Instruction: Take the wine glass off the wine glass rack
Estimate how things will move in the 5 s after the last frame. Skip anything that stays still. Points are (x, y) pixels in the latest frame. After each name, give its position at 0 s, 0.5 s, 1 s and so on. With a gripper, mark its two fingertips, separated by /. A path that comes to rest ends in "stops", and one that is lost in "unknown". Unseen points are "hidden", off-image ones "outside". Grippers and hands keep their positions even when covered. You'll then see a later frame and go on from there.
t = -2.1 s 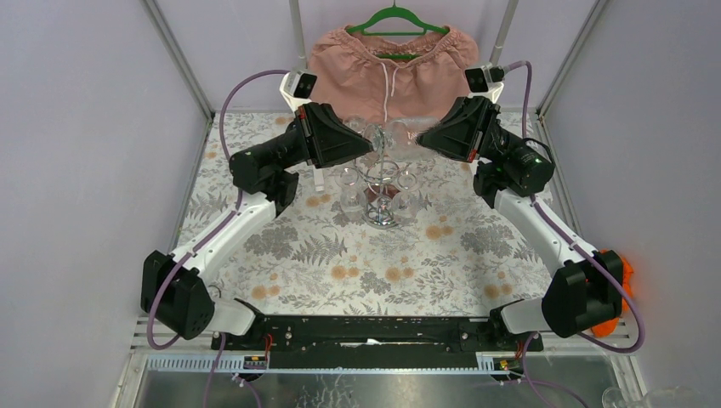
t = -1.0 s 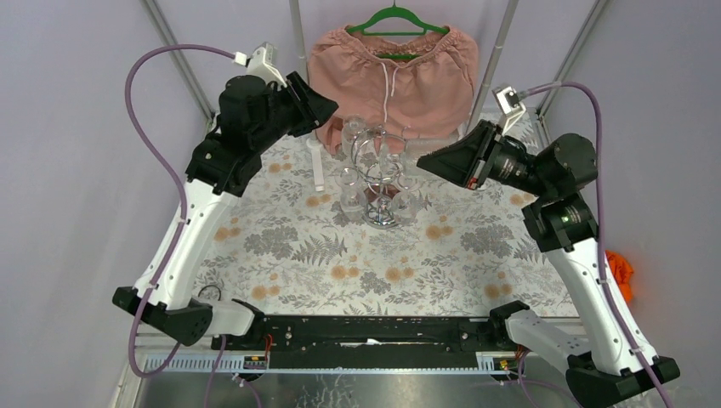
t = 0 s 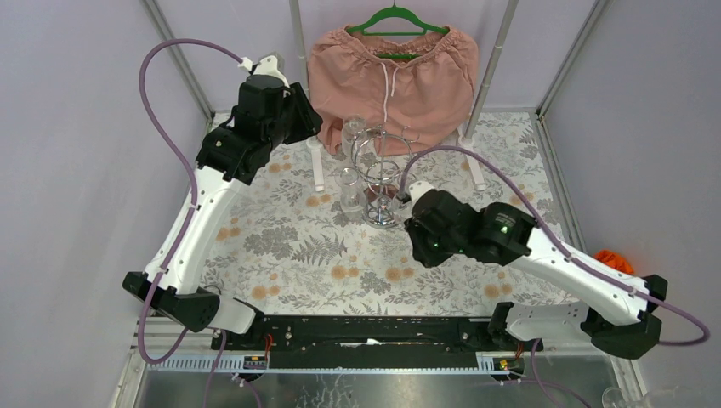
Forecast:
robot's left gripper: (306, 124)/(321, 119) (303, 137)/(319, 133) (304, 142)/(321, 137) (303, 139)/(321, 134) (303, 140)/(321, 135) (304, 143)/(322, 137) (304, 144)/(321, 139) (304, 146)/(322, 140) (314, 136)/(328, 129) (333, 135)/(343, 126) (340, 125)/(349, 116)
robot's right gripper: (416, 256)/(419, 254) (402, 287)/(406, 284) (378, 293)/(381, 290) (378, 278)/(381, 275) (375, 277)/(378, 275) (376, 278)/(379, 276) (373, 278)/(381, 273) (366, 254)/(378, 246) (422, 208)/(438, 203) (438, 203)/(455, 200) (444, 200)/(460, 197)

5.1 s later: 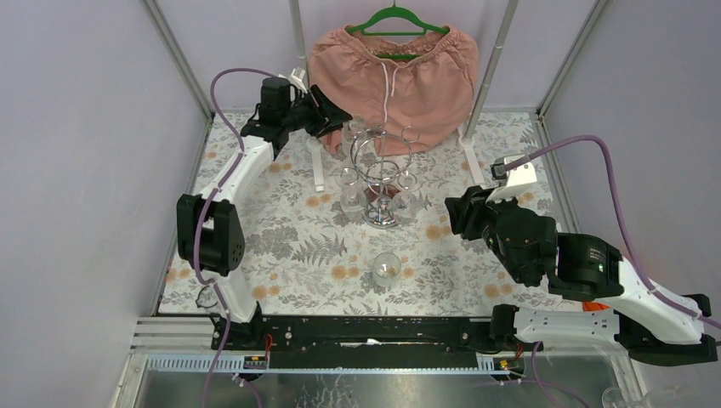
clear ribbed wine glass: (354, 136) (354, 136) (353, 137) (352, 137) (351, 137) (350, 137) (349, 135) (350, 131) (347, 120) (339, 101) (336, 101)
robot's left gripper: (342, 122)/(350, 114) (347, 118)/(350, 115) (351, 116)/(352, 114) (350, 118)/(350, 117) (351, 114)/(351, 113) (350, 112)/(350, 111) (345, 106)/(344, 105) (343, 101)/(343, 100) (339, 95)/(339, 94) (328, 74)/(328, 74) (317, 79)/(317, 79)
robot's right gripper: (444, 199)/(460, 196) (450, 197)/(465, 195) (449, 196)/(464, 194) (448, 195)/(463, 193) (447, 197)/(462, 195) (446, 198)/(461, 196) (442, 198)/(458, 196) (438, 199)/(454, 197) (431, 201)/(448, 199) (425, 204)/(442, 201) (419, 200)/(436, 198)

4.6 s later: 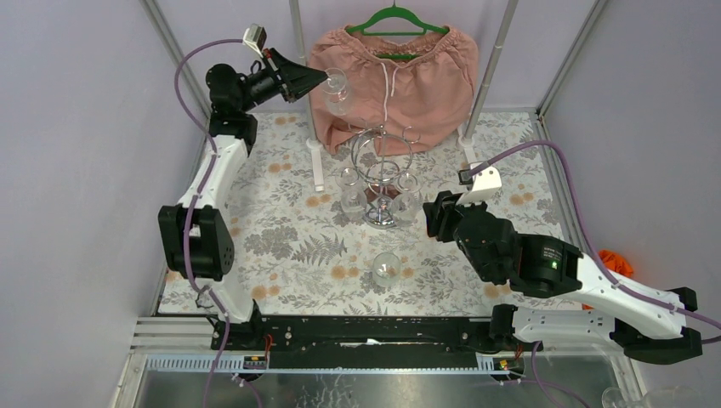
clear ribbed wine glass: (337, 95) (336, 104) (336, 114) (344, 115) (352, 118) (358, 118) (369, 119) (371, 118) (375, 116) (379, 115) (390, 118)
robot's left gripper: (325, 71)/(325, 70) (314, 83)/(314, 82) (311, 98)/(310, 98) (308, 103)/(306, 103) (314, 105)/(312, 105) (323, 104)/(322, 104) (335, 102)/(334, 102) (339, 102)/(338, 101) (339, 102)/(338, 102) (342, 100)/(339, 100) (356, 109)/(338, 105)
robot's right gripper: (424, 204)/(441, 201) (416, 196)/(433, 194) (410, 167)/(429, 166) (418, 138)/(427, 137) (414, 139)/(408, 133) (415, 127)/(403, 124) (405, 120)/(392, 119) (391, 123)/(377, 122) (387, 116)/(380, 117) (389, 113)/(386, 113) (394, 114)/(390, 114)

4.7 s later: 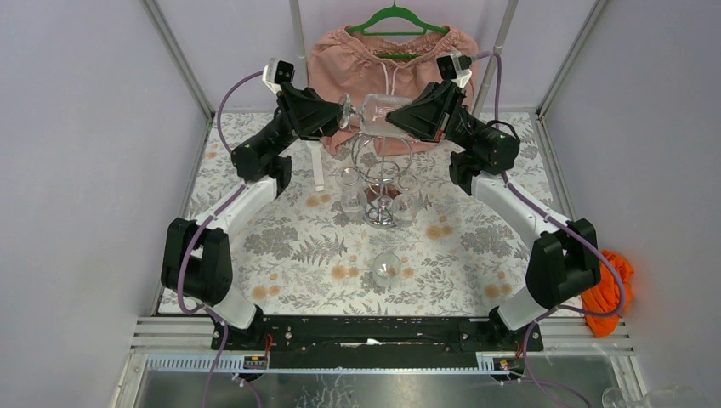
clear ribbed wine glass: (381, 115) (400, 121) (440, 131) hidden hidden hidden hidden hidden hidden hidden hidden
robot's left gripper: (351, 106)/(338, 103) (360, 108)/(347, 105) (334, 105)/(345, 98) (309, 131)/(324, 124) (308, 140)/(323, 134) (307, 141)/(323, 135) (303, 141)/(320, 135) (303, 143)/(319, 137) (306, 149)/(323, 143) (309, 153)/(326, 147) (319, 161)/(335, 154)
robot's right gripper: (391, 113)/(388, 113) (400, 120)/(397, 119) (434, 138)/(435, 136) (457, 190)/(461, 190) (463, 240)/(467, 240) (436, 265)/(440, 264) (424, 272)/(428, 270) (419, 271)/(423, 270) (419, 273)/(422, 272) (414, 275)/(428, 270) (412, 243)/(427, 239)

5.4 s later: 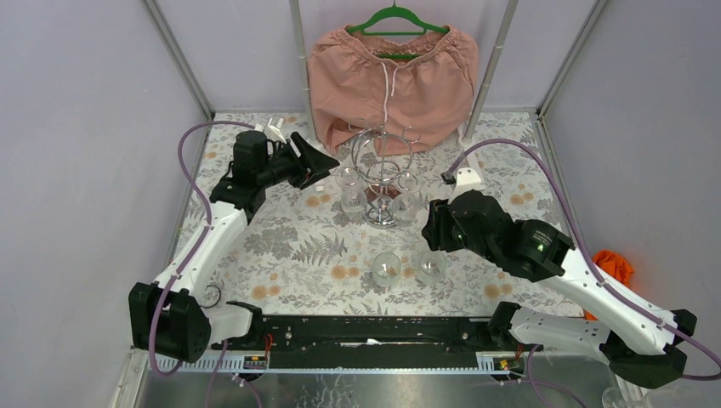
robot's left gripper: (331, 172)/(340, 162) (332, 175)/(341, 165) (343, 185)/(351, 177) (347, 182)/(351, 177) (349, 181)/(351, 179) (352, 184)/(353, 183) (350, 188)/(351, 187) (347, 190)/(349, 185) (348, 189)/(349, 188) (348, 189)/(349, 189) (343, 187)/(343, 187)

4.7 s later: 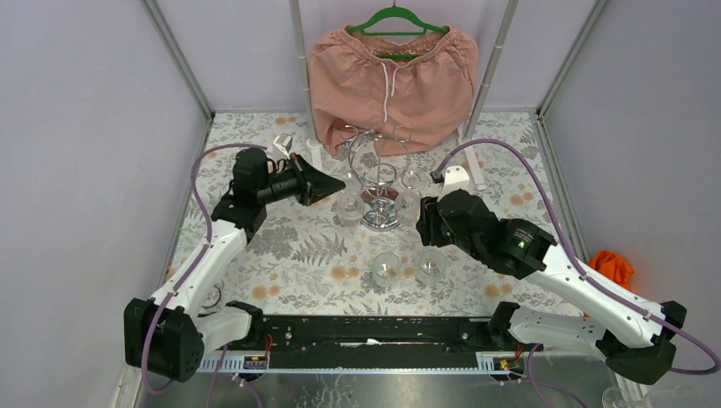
clear round wine glass: (349, 203) (341, 205) (330, 181) (373, 111) (406, 71) (397, 62) (383, 63) (393, 68) (409, 72) stops
robot's left gripper: (346, 185)/(346, 185) (339, 191)/(339, 190) (327, 171)/(327, 171) (352, 108)/(352, 107) (356, 73)/(356, 73) (338, 65)/(338, 65) (328, 66)/(328, 66) (332, 68)/(332, 68) (365, 72)/(364, 72) stops
robot's right gripper: (417, 226)/(432, 222) (417, 226)/(432, 222) (415, 224)/(431, 220) (419, 186)/(442, 181) (451, 149)/(476, 144) (455, 62)/(485, 61) (482, 57)/(493, 65) (503, 33)/(495, 38) (466, 63)/(456, 68) (461, 68)/(451, 73) (443, 74)/(432, 78)

